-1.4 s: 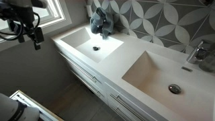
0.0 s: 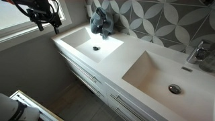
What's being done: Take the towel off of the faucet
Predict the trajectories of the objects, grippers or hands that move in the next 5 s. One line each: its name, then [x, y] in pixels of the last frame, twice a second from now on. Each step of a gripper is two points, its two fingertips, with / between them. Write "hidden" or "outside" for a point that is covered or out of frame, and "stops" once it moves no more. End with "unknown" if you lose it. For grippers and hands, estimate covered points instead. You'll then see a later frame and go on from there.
gray-blue towel: [102, 23] [102, 23] [102, 23] [102, 23] [102, 23] [102, 23] [102, 23] [102, 23] [102, 22] [102, 19] [104, 16]
gripper: [58, 34]/[44, 31] [74, 20]/[61, 19] [86, 16]/[75, 16] [91, 17]/[80, 18] [91, 17]/[80, 17] [98, 14]/[88, 14] [100, 13]/[91, 13] [101, 14]/[94, 15] [100, 14]/[97, 14] [98, 11]/[97, 11] outside

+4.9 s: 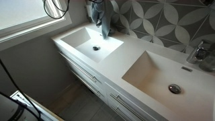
gray-blue towel: [102, 16] [117, 17] [127, 24] [127, 31] [127, 38] [128, 44] [129, 46] stops
gripper: outside outside outside [127, 7]/[126, 7] [128, 28]/[128, 28] [131, 39]/[131, 39] [133, 40]/[132, 39] [131, 31]/[127, 30] [114, 17]/[109, 16] [98, 15]/[90, 12] [89, 14]/[80, 12]

